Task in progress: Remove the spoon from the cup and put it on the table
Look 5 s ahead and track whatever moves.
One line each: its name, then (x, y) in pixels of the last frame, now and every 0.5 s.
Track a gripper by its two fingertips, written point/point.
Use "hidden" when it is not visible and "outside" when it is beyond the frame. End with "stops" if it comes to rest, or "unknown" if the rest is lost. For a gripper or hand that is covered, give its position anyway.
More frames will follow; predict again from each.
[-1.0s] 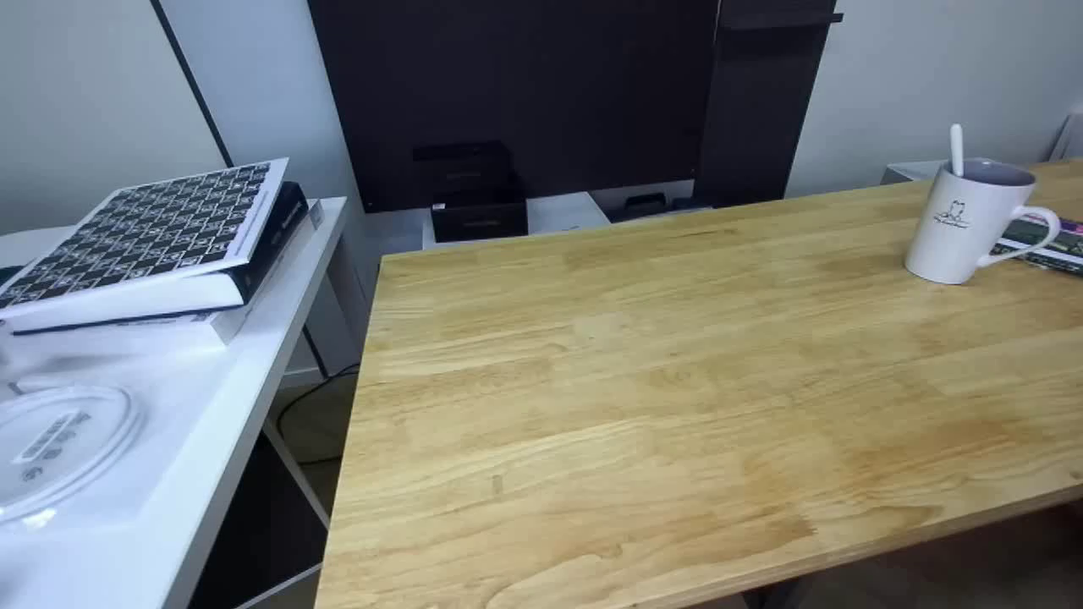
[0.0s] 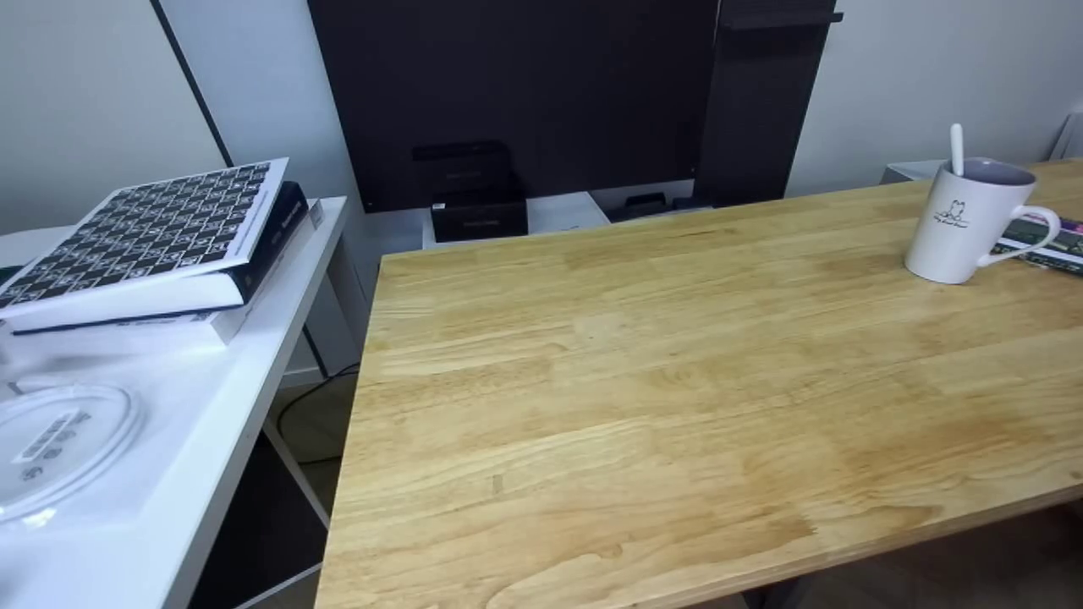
gripper: outside outside outside outside outside/(1071, 18) outside/(1047, 31) (1044, 73)/(982, 82) (1002, 121)/(944, 128) (991, 123)/(934, 131) (998, 126)/(939, 133) (998, 131)/(938, 138)

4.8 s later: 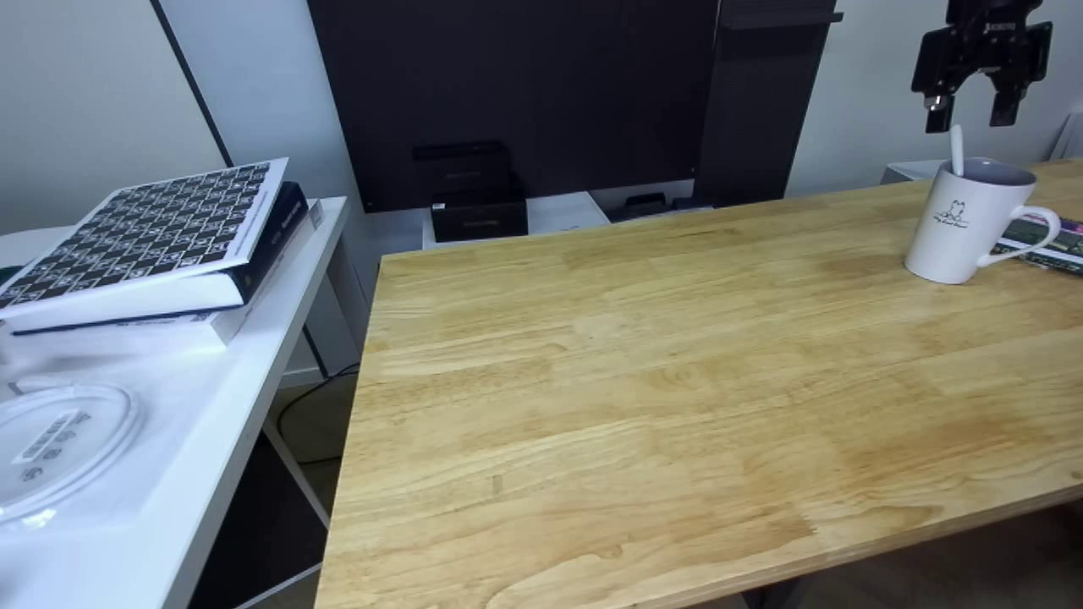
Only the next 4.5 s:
spoon with white handle: (958, 196) (958, 196) (957, 186) (956, 174) (949, 161) (936, 145) (922, 129) (900, 168) (874, 226) (850, 281)
gripper: (998, 127)/(938, 134) (994, 139)/(941, 146) (978, 155)/(955, 158) (967, 149)/(957, 151) (952, 75)/(942, 76) outside (925, 39)/(917, 39) (890, 162)/(883, 162) (880, 201)/(873, 202) (869, 181)/(844, 186)

